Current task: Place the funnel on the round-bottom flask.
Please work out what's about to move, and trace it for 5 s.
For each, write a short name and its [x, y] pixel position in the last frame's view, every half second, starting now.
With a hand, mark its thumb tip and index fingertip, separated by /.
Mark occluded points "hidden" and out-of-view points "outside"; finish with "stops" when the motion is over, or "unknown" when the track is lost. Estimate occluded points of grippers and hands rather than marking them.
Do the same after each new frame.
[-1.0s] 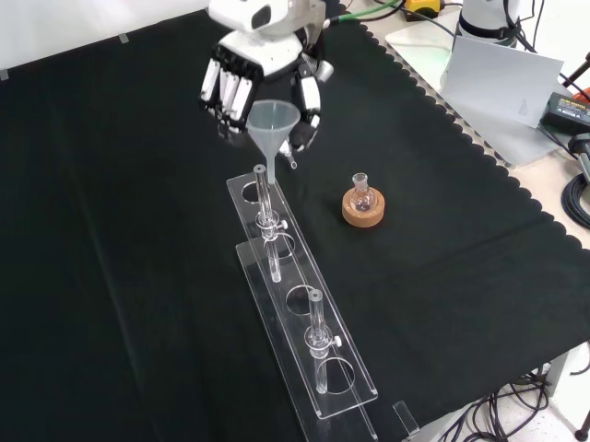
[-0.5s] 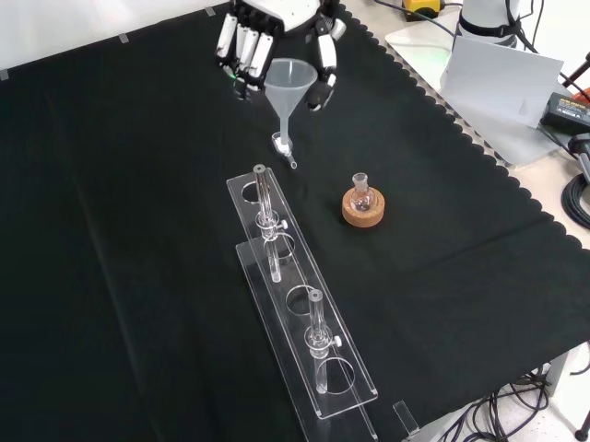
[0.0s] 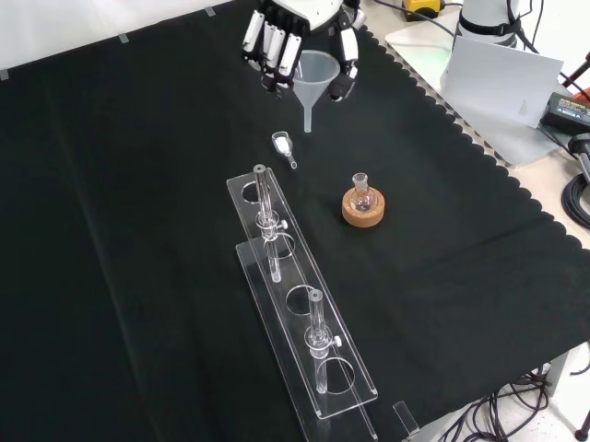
translucent plastic funnel: [313, 79] [328, 79] [338, 84] [344, 97] [355, 112] [361, 124] [364, 131] [363, 135] [360, 132] [360, 135] [364, 139]
white five-fingered robot hand: [337, 94]/[283, 87] [355, 96]/[299, 88] [365, 102]/[309, 94] [370, 115]/[315, 106] [381, 129]/[326, 121] [388, 140]/[332, 133] [391, 148]/[334, 141] [390, 152]/[333, 145] [386, 148]/[329, 142] [387, 152]/[331, 146] [391, 155]/[335, 150]

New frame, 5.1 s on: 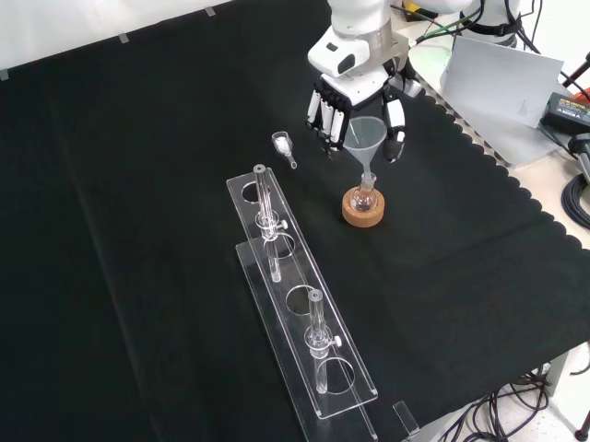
translucent plastic funnel: [365, 140] [368, 146] [366, 151] [366, 154] [362, 155] [362, 157] [366, 159] stops
white five-fingered robot hand: [392, 156]/[336, 151] [395, 164]/[338, 158] [393, 167]/[336, 163] [392, 170]/[336, 165] [388, 172]/[333, 166] [389, 174]/[333, 168] [393, 177]/[337, 172] [395, 181]/[338, 176] [395, 181]/[338, 176] [394, 181]/[336, 178] [392, 178]/[330, 181]

